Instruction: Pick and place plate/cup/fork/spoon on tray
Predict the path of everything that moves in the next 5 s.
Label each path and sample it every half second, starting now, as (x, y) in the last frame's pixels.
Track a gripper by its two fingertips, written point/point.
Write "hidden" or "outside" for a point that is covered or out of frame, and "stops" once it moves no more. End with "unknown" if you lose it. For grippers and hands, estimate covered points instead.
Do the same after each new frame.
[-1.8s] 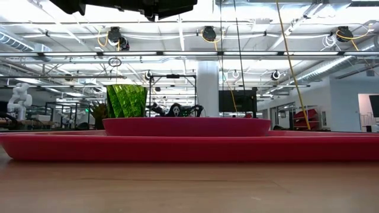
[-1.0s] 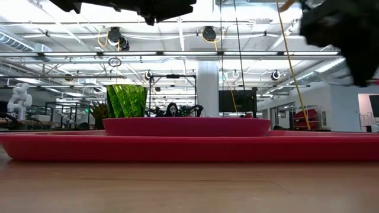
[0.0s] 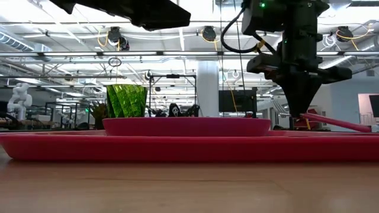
fork with pink handle: (323, 120) (314, 129) (313, 132) (313, 136) (313, 141) stops
robot's left gripper: (189, 22)/(189, 17) (189, 22)/(189, 17) (188, 25)/(188, 21) (188, 26)/(188, 22) (188, 26)/(188, 22) (188, 27)/(187, 23) (188, 27)/(187, 24) (187, 30)/(186, 26) (187, 30)/(186, 26) (188, 26)/(188, 21) (188, 29)/(189, 24)
robot's right gripper: (300, 115)/(300, 115) (298, 124)/(298, 124) (297, 128)/(297, 128) (299, 134)/(299, 134) (297, 139)/(298, 139) (297, 139)/(301, 139) (295, 139)/(303, 139) (295, 134)/(302, 135) (300, 130)/(308, 131) (301, 101)/(307, 101) (296, 90)/(298, 88)

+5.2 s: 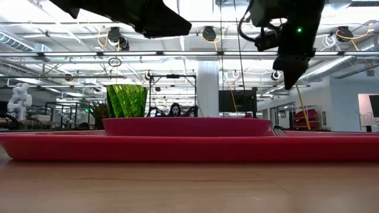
red tray: (199, 146) (199, 146) (199, 146) (199, 146) (199, 146) (197, 146) (193, 146) (189, 147) stops
robot's left gripper: (189, 31)/(190, 26) (188, 12)/(189, 5) outside outside outside outside (179, 1)/outside outside (130, 4)/outside (117, 26)/(118, 19) (103, 49)/(103, 42)
robot's right gripper: (289, 88)/(290, 85) (269, 88)/(271, 88) (264, 114)/(264, 114) (265, 127)/(265, 126) (269, 133)/(268, 132) (276, 136)/(275, 135) (277, 135)/(276, 135) (270, 102)/(271, 101) (264, 54)/(264, 55) (288, 49)/(286, 52) (290, 46)/(289, 49)

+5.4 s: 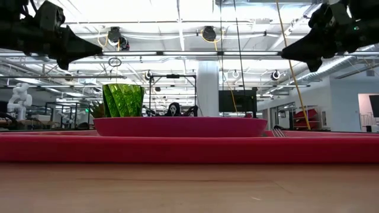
robot's left gripper: (103, 50)/(103, 50) (99, 48)/(99, 48) (93, 40)/(93, 40) (88, 33)/(88, 33) (87, 46)/(86, 46) (91, 52)/(91, 51) (92, 53)/(92, 53) (94, 54)/(94, 54) (94, 54)/(94, 54) (94, 52)/(94, 52) (94, 50)/(94, 50)
robot's right gripper: (283, 50)/(282, 54) (287, 58)/(285, 61) (289, 62)/(286, 65) (290, 68)/(287, 72) (295, 62)/(293, 64) (289, 66)/(289, 66) (288, 61)/(288, 61) (290, 65)/(290, 65) stops

